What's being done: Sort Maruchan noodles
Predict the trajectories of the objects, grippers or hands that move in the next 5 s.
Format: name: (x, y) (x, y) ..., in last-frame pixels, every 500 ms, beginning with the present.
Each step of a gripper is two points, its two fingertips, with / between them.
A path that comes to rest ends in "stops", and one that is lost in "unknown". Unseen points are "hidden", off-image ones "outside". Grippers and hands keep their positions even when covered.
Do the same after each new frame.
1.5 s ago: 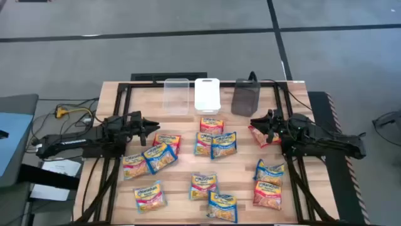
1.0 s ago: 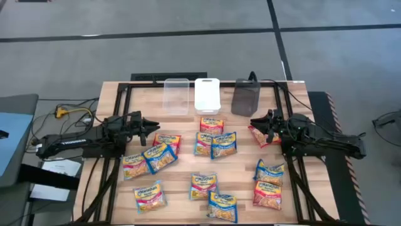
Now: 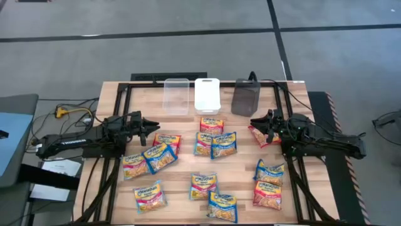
robot's left gripper: (159, 124)/(160, 127) (159, 124)/(160, 127) (159, 124)/(160, 127) (159, 124)/(160, 127) (159, 124)/(160, 127) (159, 124)/(160, 127) (158, 118)/(159, 121) (157, 115)/(157, 117) stops
robot's right gripper: (250, 123)/(250, 120) (250, 123)/(250, 120) (250, 123)/(250, 120) (250, 123)/(250, 120) (250, 123)/(250, 120) (250, 123)/(251, 119) (256, 116)/(255, 112) (272, 110)/(270, 103) (295, 100)/(293, 89) (257, 98)/(259, 87) (235, 110)/(237, 100)

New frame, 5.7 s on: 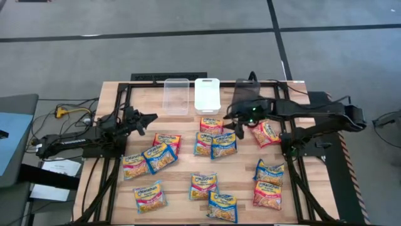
blue Maruchan noodle packet: (224, 145) (224, 145) (225, 146) (228, 146) (228, 142) (229, 128) (232, 108) (241, 92) (246, 87) (247, 88) (248, 89)
robot's right gripper: (222, 127)/(223, 119) (221, 143)/(222, 134) (221, 145)/(222, 137) (222, 144)/(223, 140) (222, 142)/(222, 141) (225, 125)/(225, 125) (231, 98)/(231, 98) (245, 82)/(245, 82) (246, 77)/(247, 77) (248, 78)/(248, 78) (248, 81)/(248, 80)

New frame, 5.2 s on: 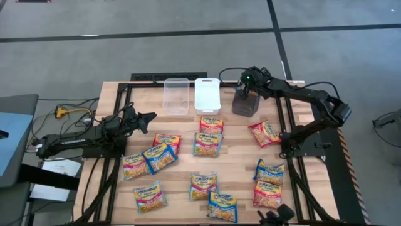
robot's right gripper: (248, 81)/(248, 80) (249, 79)/(249, 79) (247, 81)/(247, 81) (248, 82)/(248, 82) (248, 84)/(250, 81) (242, 81)/(245, 78) (239, 86)/(243, 84) (238, 93)/(241, 91) (240, 91)/(244, 89) (235, 97)/(238, 95) (230, 94)/(233, 91)

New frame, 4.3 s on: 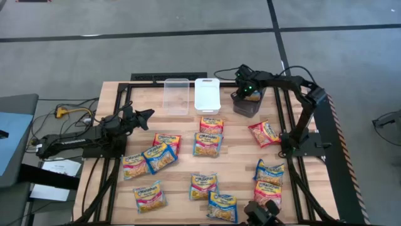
blue Maruchan noodle packet: (251, 91) (246, 91) (243, 92) (241, 92) (240, 92) (236, 92) (234, 92) stops
dark gray plastic bin: (249, 99) (245, 98) (241, 98) (240, 98) (239, 98) (237, 98) stops
robot's right gripper: (239, 97)/(242, 94) (229, 96)/(231, 93) (239, 85)/(242, 82) (257, 92)/(261, 90) (257, 95)/(261, 93) (253, 88)/(257, 86) (248, 85)/(252, 83) (245, 90)/(248, 89) (233, 109)/(235, 106) (232, 115)/(234, 112) (234, 118)/(237, 115)

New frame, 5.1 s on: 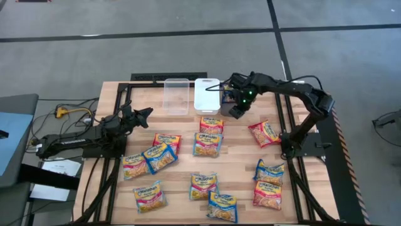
robot's left gripper: (151, 108)/(153, 109) (151, 108)/(153, 109) (151, 108)/(153, 109) (151, 109)/(153, 110) (148, 104)/(150, 105) (150, 106)/(152, 108) (149, 105)/(153, 108) (146, 107)/(147, 111) (138, 128)/(137, 131) (144, 142)/(142, 144) (139, 156)/(139, 159)
robot's right gripper: (234, 117)/(237, 114) (235, 114)/(238, 111) (232, 118)/(235, 116) (239, 115)/(242, 112) (235, 115)/(238, 114) (226, 116)/(229, 114) (212, 119)/(214, 116) (207, 127)/(209, 124) (207, 131)/(209, 127) (208, 139)/(210, 135) (209, 140)/(211, 135)

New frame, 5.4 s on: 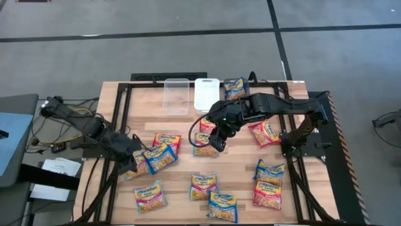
light blue and pink noodle packet: (150, 197) (150, 197) (150, 197) (150, 197) (152, 197) (154, 195) (159, 178) (163, 170) (167, 166) (174, 163) (179, 161)
robot's left gripper: (137, 166)/(137, 172) (142, 177)/(142, 183) (147, 182)/(147, 189) (150, 185)/(151, 192) (154, 189)/(154, 195) (156, 191)/(156, 191) (162, 177)/(162, 177) (161, 169)/(161, 169) (167, 168)/(167, 168) (174, 163)/(174, 163) (178, 157)/(178, 157)
robot's right gripper: (209, 140)/(211, 135) (209, 140)/(211, 135) (209, 140)/(211, 136) (210, 142)/(212, 137) (210, 142)/(212, 137) (210, 141)/(212, 137) (209, 132)/(211, 128) (209, 130)/(211, 125) (212, 143)/(213, 138) (205, 152)/(205, 146) (202, 149)/(201, 138)

